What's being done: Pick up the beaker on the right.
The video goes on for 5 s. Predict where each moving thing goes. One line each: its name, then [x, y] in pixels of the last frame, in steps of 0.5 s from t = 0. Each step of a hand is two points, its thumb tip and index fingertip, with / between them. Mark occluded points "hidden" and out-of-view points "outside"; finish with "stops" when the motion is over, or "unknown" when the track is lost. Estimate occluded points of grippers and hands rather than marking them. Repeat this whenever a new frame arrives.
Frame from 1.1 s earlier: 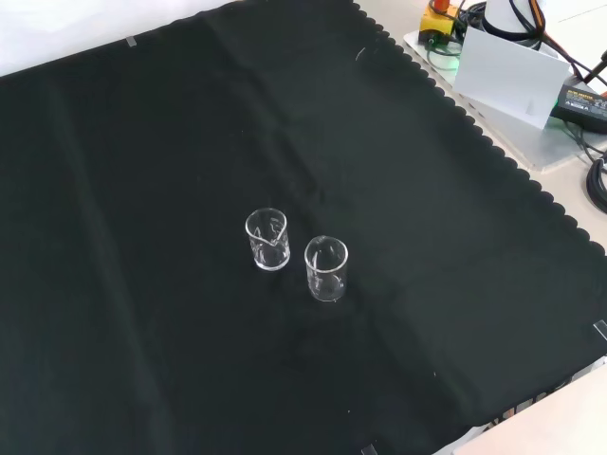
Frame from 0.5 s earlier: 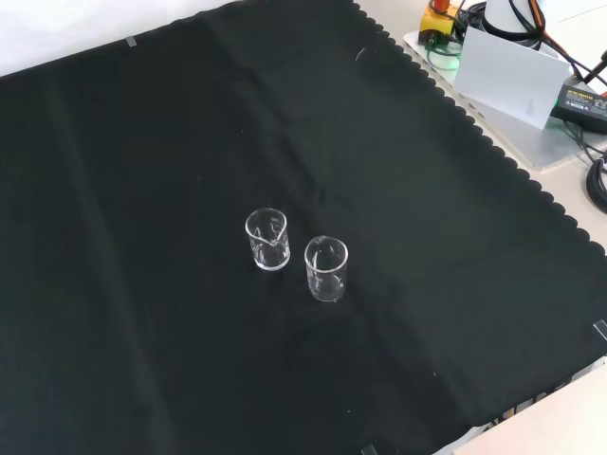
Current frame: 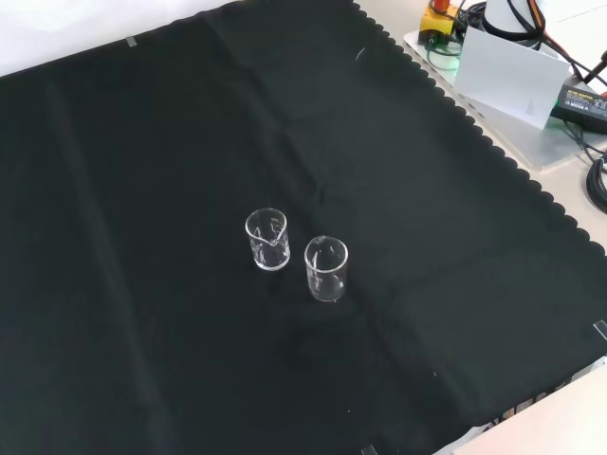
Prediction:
white and black robot hand: outside outside outside outside [246, 59]/[188, 59] [235, 113]/[178, 119] [236, 157]/[178, 167] [257, 173]/[192, 180] [272, 182]/[203, 198] [275, 187]/[209, 209] [280, 200]/[214, 225]

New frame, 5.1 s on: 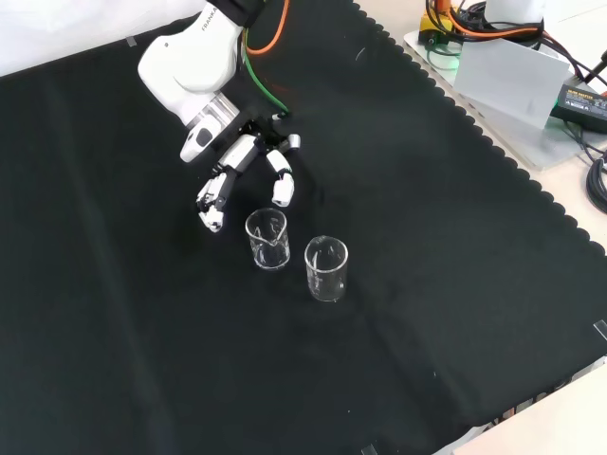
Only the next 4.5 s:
clear glass beaker: [268, 240] [268, 240] [268, 240] [268, 240] [268, 240] [268, 240] [269, 240] [272, 240] [274, 233] [270, 222]
white and black robot hand: [281, 203]/[215, 228] [286, 208]/[222, 235] [294, 213]/[229, 242] [296, 220]/[232, 249] [297, 226]/[232, 254] [297, 231]/[233, 259] [298, 235]/[235, 263] [300, 239]/[246, 264] [302, 236]/[256, 255] [299, 227]/[251, 243]

